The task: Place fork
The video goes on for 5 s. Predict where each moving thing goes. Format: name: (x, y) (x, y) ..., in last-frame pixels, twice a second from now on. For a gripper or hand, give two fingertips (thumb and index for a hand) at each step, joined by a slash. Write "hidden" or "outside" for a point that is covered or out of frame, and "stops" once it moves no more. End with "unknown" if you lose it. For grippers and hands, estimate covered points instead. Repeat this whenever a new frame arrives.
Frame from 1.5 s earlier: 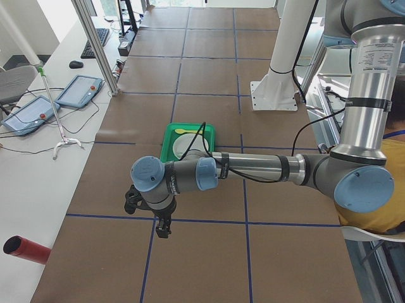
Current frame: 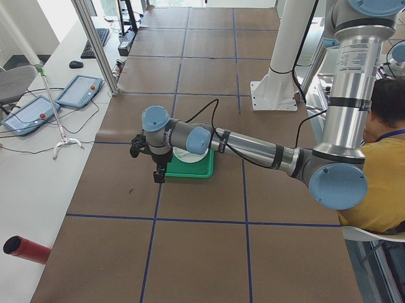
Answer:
pale plastic fork: (191, 152) (191, 152) (191, 152) (191, 152) (191, 152) (191, 152) (191, 151) (191, 151) (189, 159) (188, 164) (187, 168)
black robot gripper: (159, 183)/(159, 181) (171, 171)/(171, 168) (182, 158)/(183, 156) (187, 156)/(188, 154) (188, 156)/(189, 154) (189, 155)/(189, 153) (189, 153)/(190, 151) (190, 153)/(190, 151) (189, 161)/(189, 159) (188, 165)/(188, 163) (187, 170)/(187, 168)
seated person's hand: outside outside (333, 140)/(335, 134) (327, 150)/(326, 145) (326, 154)/(323, 150) outside outside outside outside outside outside

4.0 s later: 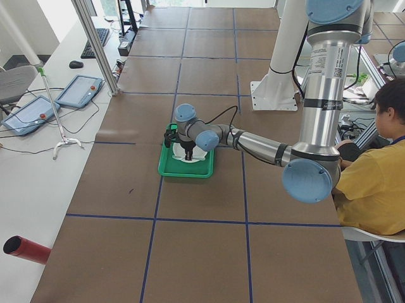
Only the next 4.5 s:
pale plastic fork: (189, 158) (188, 163) (187, 168) (187, 169) (187, 170) (187, 170) hidden hidden hidden hidden
black robot gripper: (189, 160)/(189, 158) (188, 165)/(188, 163) (187, 170)/(187, 168) (181, 170)/(181, 168) (173, 174)/(173, 172) (161, 197)/(161, 195) (157, 229)/(158, 226) (168, 239)/(169, 235) (173, 242)/(174, 239) (174, 242)/(175, 239)

